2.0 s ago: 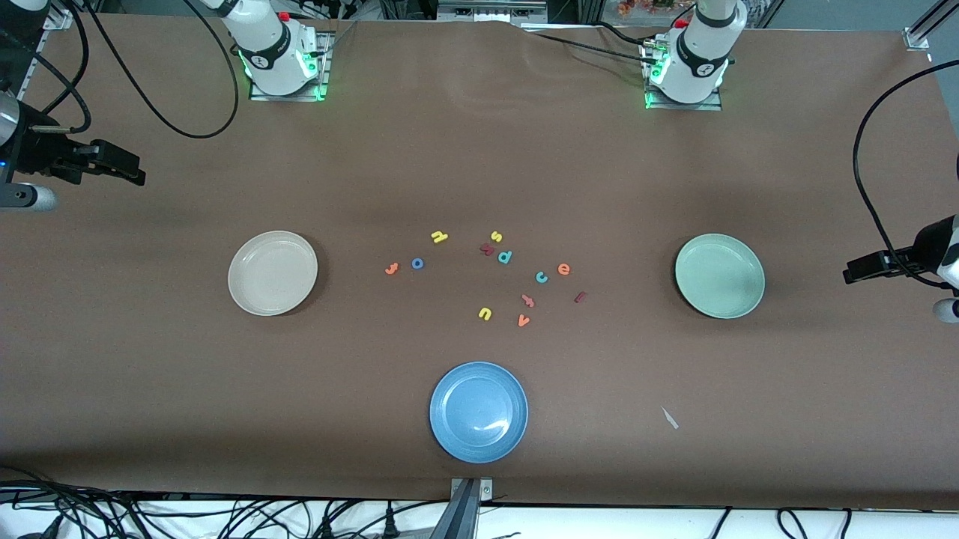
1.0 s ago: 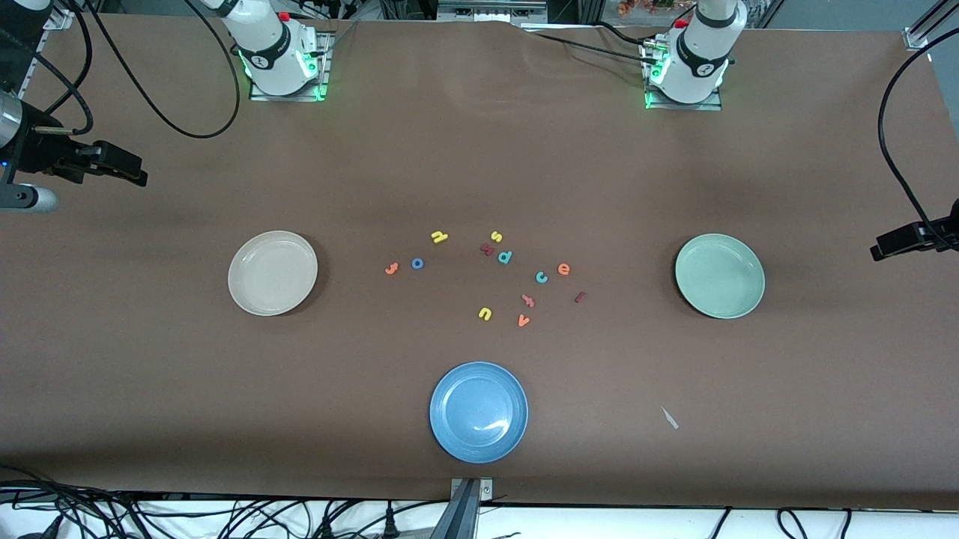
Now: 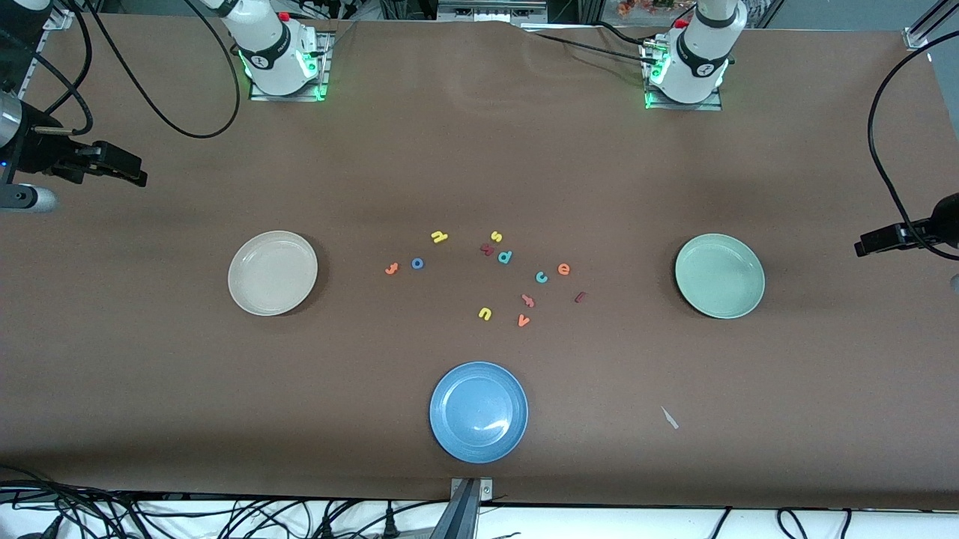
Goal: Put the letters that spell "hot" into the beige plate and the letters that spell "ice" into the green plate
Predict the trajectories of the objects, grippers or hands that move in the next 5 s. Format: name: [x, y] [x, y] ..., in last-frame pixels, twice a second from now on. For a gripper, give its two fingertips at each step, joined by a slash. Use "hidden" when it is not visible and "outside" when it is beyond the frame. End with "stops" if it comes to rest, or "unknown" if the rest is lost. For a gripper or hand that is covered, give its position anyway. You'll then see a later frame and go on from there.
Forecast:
robot's left gripper: [858, 249]/[914, 241] [886, 206]/[949, 199] [871, 208]/[930, 201] [882, 214]/[940, 206] [901, 221]/[957, 210] [884, 225]/[940, 217] [807, 227]/[862, 230] [801, 227]/[858, 231] [800, 228]/[857, 232] [798, 229]/[855, 233] [756, 233]/[812, 235]

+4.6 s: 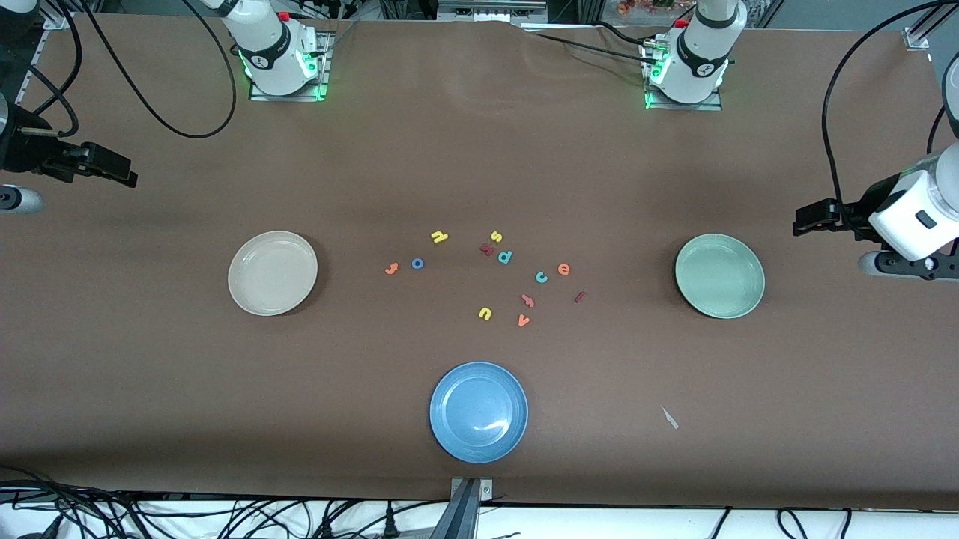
robot's left gripper: [796, 229]/[852, 233] [730, 236]/[784, 236] [664, 252]/[710, 242] [605, 277]/[640, 255] [565, 285]/[593, 257] [554, 289]/[577, 263] [554, 283]/[575, 259] [556, 282]/[573, 261] [554, 279]/[568, 261] [557, 276]/[563, 269] [586, 271]/[594, 264]
robot's right gripper: [76, 178]/[133, 182] [75, 178]/[132, 182] [75, 178]/[132, 182] [71, 178]/[128, 184] [62, 183]/[115, 191] [67, 184]/[120, 191] [164, 206]/[217, 206] [252, 243]/[300, 244] [292, 261]/[337, 261] [336, 262]/[377, 262] [363, 256]/[400, 259]

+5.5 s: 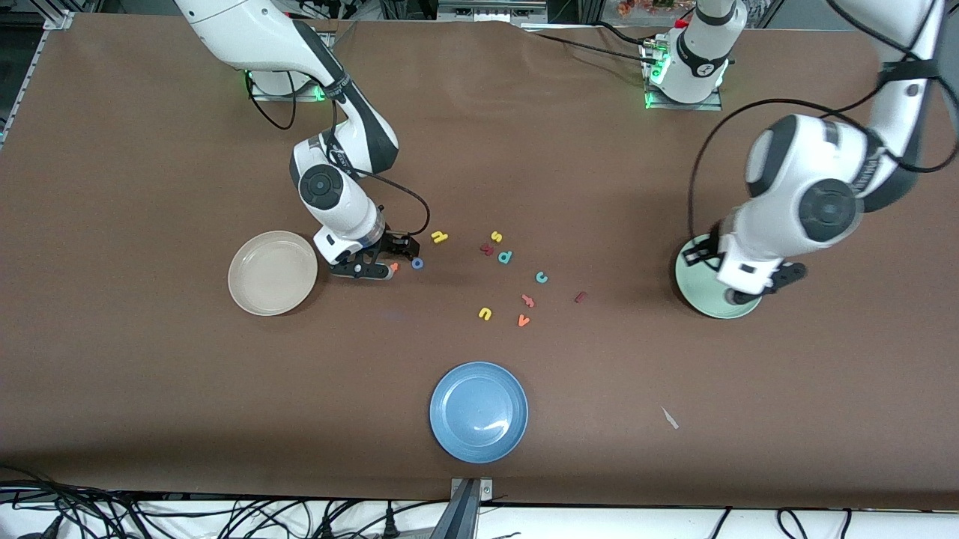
orange letter t: [391, 268] [391, 268] [391, 268] [391, 268] [391, 268] hidden hidden [340, 273] [292, 268] [283, 266] hidden
robot's left gripper: [691, 254]/[702, 249] [737, 261]/[748, 259] [719, 271]/[729, 269] [717, 277]/[743, 271] [667, 286]/[703, 268] [596, 267]/[625, 239] [551, 279]/[572, 248] [537, 290]/[555, 261] [536, 288]/[551, 265] [531, 283]/[542, 266] [534, 281]/[538, 274]
robot's right gripper: [373, 255]/[409, 258] [373, 259]/[406, 261] [377, 262]/[399, 262] [379, 265]/[400, 266] [381, 267]/[401, 267] [386, 269]/[396, 269] [387, 271]/[394, 271] [337, 271]/[345, 271] [274, 263]/[282, 262] [265, 259]/[282, 257] [320, 259]/[337, 259]

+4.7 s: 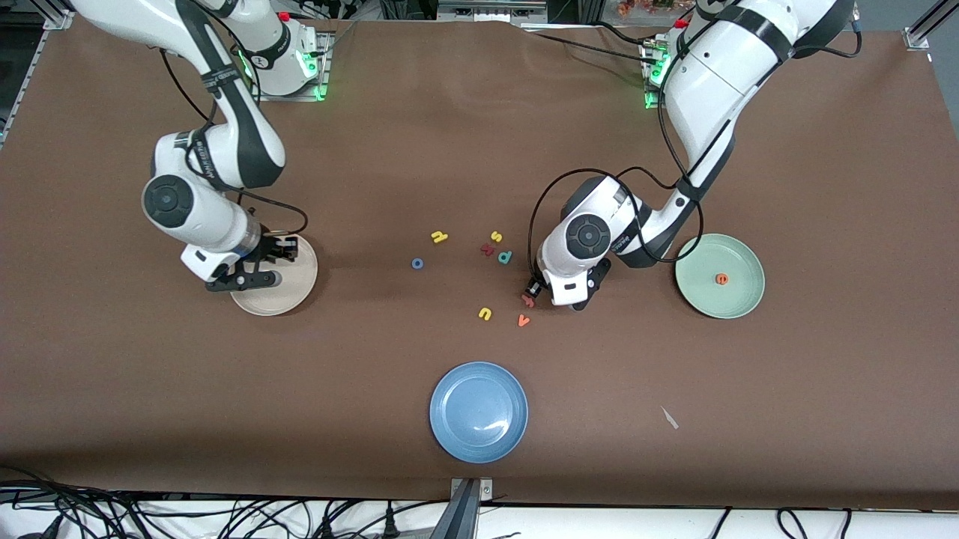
robot's left gripper: [532, 282]/[540, 270] [534, 282]/[539, 274] [570, 280]/[576, 272] [658, 261]/[667, 254] [721, 262]/[730, 258] [709, 269]/[717, 266] [694, 281]/[723, 271] [631, 271]/[670, 260] [585, 280]/[627, 273] [569, 283]/[610, 282] [567, 284]/[607, 287]
robot's right gripper: [272, 260]/[290, 258] [351, 256]/[368, 257] [400, 262]/[419, 265] [414, 263]/[432, 267] [409, 261]/[428, 264] [409, 261]/[427, 264] [413, 262]/[423, 264] [395, 267]/[406, 268] [309, 263]/[321, 263] [277, 257]/[295, 255] [294, 252]/[319, 251]

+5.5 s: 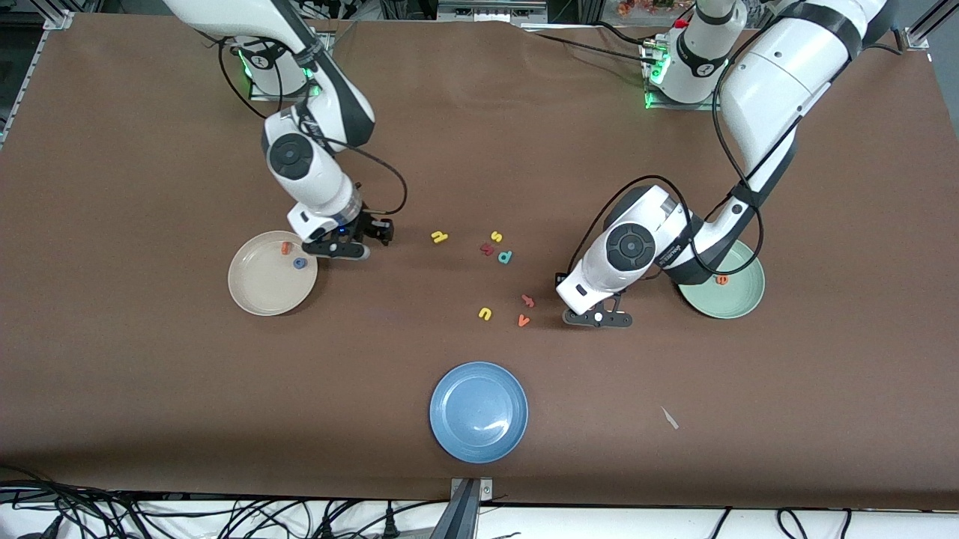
yellow letter h: [439, 237] [439, 237] [439, 237] [439, 237] hidden hidden hidden hidden hidden [264, 275] [264, 275]
robot's left gripper: [567, 291]/[593, 293] [564, 297]/[590, 299] [562, 295]/[586, 298] [571, 298]/[580, 299] [574, 298]/[577, 298] [589, 293]/[592, 294] [647, 268]/[650, 269] [708, 260]/[711, 261] [708, 254]/[716, 256] [717, 257]/[754, 266] [757, 260]/[805, 269]
robot's right gripper: [361, 241]/[385, 243] [405, 227]/[427, 231] [422, 228]/[444, 233] [429, 232]/[451, 238] [428, 233]/[450, 238] [431, 235]/[446, 238] [431, 235]/[446, 239] [386, 247]/[402, 251] [294, 253]/[312, 252] [240, 258]/[268, 254] [234, 255]/[278, 252]

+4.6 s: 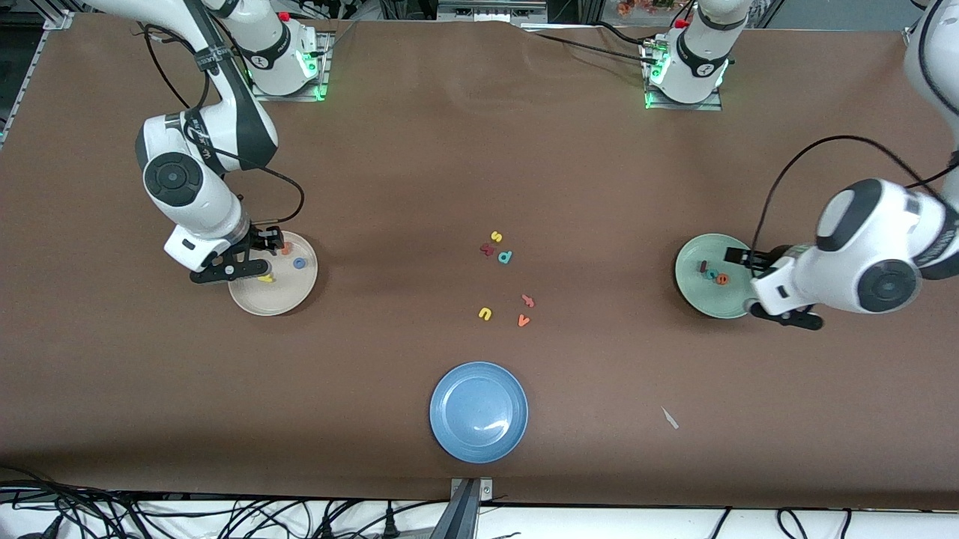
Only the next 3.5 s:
robot's left gripper: [732, 255]/[775, 264] [756, 262]/[806, 271] [751, 280]/[804, 286] [730, 291]/[781, 289] [752, 292]/[804, 289] [749, 290]/[801, 293] [764, 295]/[818, 301] [774, 279]/[829, 286]
robot's right gripper: [236, 258]/[271, 252] [232, 256]/[275, 254] [193, 229]/[244, 227] [125, 184]/[182, 185] [103, 174]/[162, 175] stops

